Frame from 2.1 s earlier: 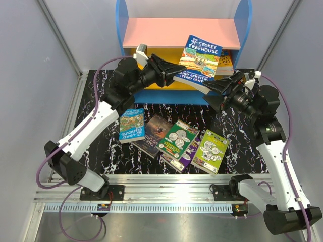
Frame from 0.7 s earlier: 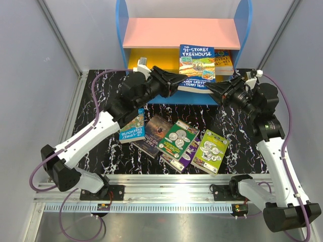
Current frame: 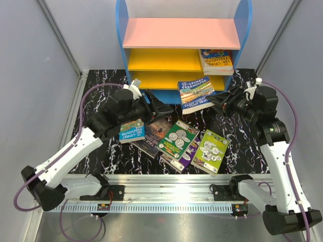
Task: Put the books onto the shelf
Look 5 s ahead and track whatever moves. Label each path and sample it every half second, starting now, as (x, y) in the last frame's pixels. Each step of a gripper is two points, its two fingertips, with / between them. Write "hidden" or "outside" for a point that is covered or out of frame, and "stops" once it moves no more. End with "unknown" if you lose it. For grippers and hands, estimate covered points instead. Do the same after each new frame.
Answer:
dark blue 91-Storey Treehouse book: (197, 95) (191, 82) (189, 69) (194, 70) (196, 72) (200, 65) (206, 58) (201, 68) (199, 64) (208, 48) (221, 39)
robot's left gripper: (166, 115)/(173, 109) (150, 118)/(158, 112) (151, 118)/(158, 112) (151, 118)/(158, 112) (151, 119)/(158, 113) (151, 120)/(158, 113) (148, 121)/(156, 115) stops
robot's right gripper: (207, 97)/(208, 101) (203, 85)/(203, 88) (202, 73)/(202, 77) (214, 70)/(213, 74) (213, 76)/(212, 80) (217, 67)/(216, 71) (223, 60)/(222, 63) (218, 77)/(217, 80) (218, 76)/(217, 80) (229, 48)/(228, 52) (233, 47)/(232, 52)

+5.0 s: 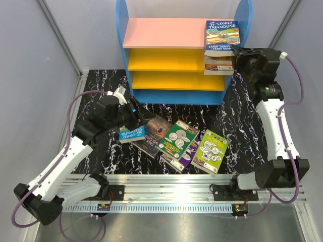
robot's left gripper: (147, 122)/(155, 116) (145, 121)/(154, 115) (146, 121)/(154, 115) (146, 121)/(155, 114) (147, 120)/(155, 114) (148, 120)/(156, 113) (149, 121)/(159, 115) (152, 131)/(168, 129) (159, 135)/(173, 134) (164, 135)/(177, 134) (166, 136)/(179, 134)
robot's right gripper: (232, 47)/(232, 51) (235, 39)/(232, 58) (227, 53)/(226, 62) (220, 57)/(220, 57) (220, 55)/(220, 55) (233, 52)/(233, 52) (236, 58)/(235, 74) (196, 111)/(203, 125) (194, 120)/(203, 132) (187, 128)/(198, 139) (181, 128)/(192, 138)

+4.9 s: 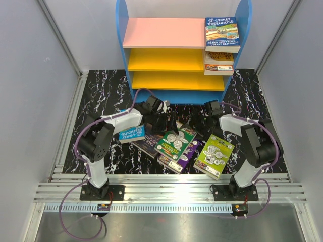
dark green book: (176, 141) (177, 143) (179, 143) (181, 136) (183, 129) (195, 107) (202, 78) (197, 66) (194, 64) (193, 57) (193, 45)
robot's left gripper: (165, 135)/(179, 134) (167, 136)/(179, 134) (166, 134)/(178, 132) (174, 127)/(180, 122) (180, 122)/(181, 121) (192, 91)/(193, 91) (192, 64)/(191, 62) (188, 58)/(188, 55) (184, 56)/(184, 54) (181, 55)/(182, 53) (178, 57)/(179, 54)
robot's right gripper: (182, 128)/(192, 138) (184, 131)/(187, 133) (189, 130)/(192, 132) (192, 121)/(195, 123) (191, 115)/(194, 117) (197, 84)/(206, 94) (198, 76)/(205, 86) (200, 77)/(202, 83) (201, 80)/(202, 84) (202, 80)/(203, 85) (201, 78)/(202, 81)

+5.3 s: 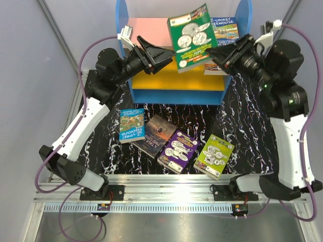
dark green book: (193, 38) (219, 23) (223, 27) (228, 30) (227, 32) stops
lime green 65-Storey Treehouse book: (214, 156) (214, 156) (214, 156) (214, 156) (214, 156) (214, 156) (214, 156) (214, 156) (214, 156) (209, 151) (203, 142)
robot's left gripper: (171, 58)/(174, 51) (162, 65)/(167, 58) (160, 75)/(164, 68) (160, 75)/(164, 68) (161, 76)/(166, 69) (164, 88)/(173, 83) (188, 136)/(201, 138) (196, 154)/(209, 159) (200, 161)/(205, 163) (196, 157)/(196, 157) (191, 131)/(191, 131)
robot's right gripper: (208, 50)/(209, 53) (229, 28)/(230, 33) (236, 31)/(236, 35) (241, 22)/(239, 42) (239, 36)/(240, 57) (234, 75)/(240, 92) (218, 137)/(227, 153) (222, 144)/(232, 159) (219, 147)/(228, 162) (222, 130)/(231, 146) (218, 131)/(225, 147)

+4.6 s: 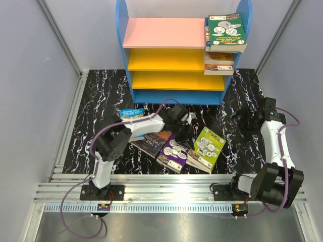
lime green 65-Storey Treehouse book: (206, 150) (202, 140) (199, 137) (202, 129) (200, 129) (200, 130) (200, 130) (196, 128) (182, 133) (173, 108) (167, 69)
robot's left gripper: (193, 149)/(194, 149) (190, 133)/(190, 133) (188, 132)/(188, 132) (170, 111)/(188, 117) (194, 130)/(206, 148) (200, 137)/(207, 150) (197, 137)/(199, 141) (192, 129)/(195, 132) (173, 132)/(176, 134) (146, 101)/(148, 100) (143, 75)/(144, 74)
robot's right gripper: (224, 122)/(232, 138) (214, 137)/(221, 153) (209, 135)/(210, 137) (215, 116)/(217, 119) (206, 124)/(209, 127) (205, 122)/(208, 125) (207, 121)/(210, 124) (200, 106)/(212, 119) (207, 98)/(219, 113) (211, 104)/(221, 120) (210, 111)/(220, 126)

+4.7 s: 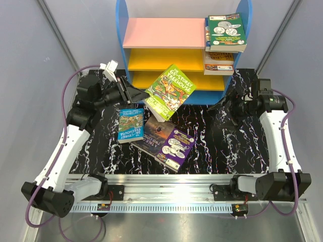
lime green 65-Storey Treehouse book: (170, 93) (166, 48) (149, 39) (146, 36) (143, 33) stops
light blue 26-Storey Treehouse book: (131, 126) (131, 126) (131, 126) (131, 126) (131, 126) (131, 126) (131, 126) (131, 126) (130, 125) (131, 121) (138, 115)
robot's left gripper: (147, 94)/(149, 94) (139, 57)/(140, 55) (133, 50)/(133, 47) (129, 42)/(129, 38) (131, 56)/(131, 40) (122, 87)/(130, 72) (140, 127)/(157, 128) (133, 131)/(148, 138) (133, 131)/(144, 136) (134, 135)/(134, 135) (138, 119)/(140, 119)
robot's right gripper: (210, 109)/(220, 125) (210, 111)/(220, 127) (209, 116)/(219, 131) (208, 116)/(217, 131) (207, 117)/(217, 132) (207, 119)/(216, 135) (205, 121)/(214, 136) (205, 126)/(214, 141) stops

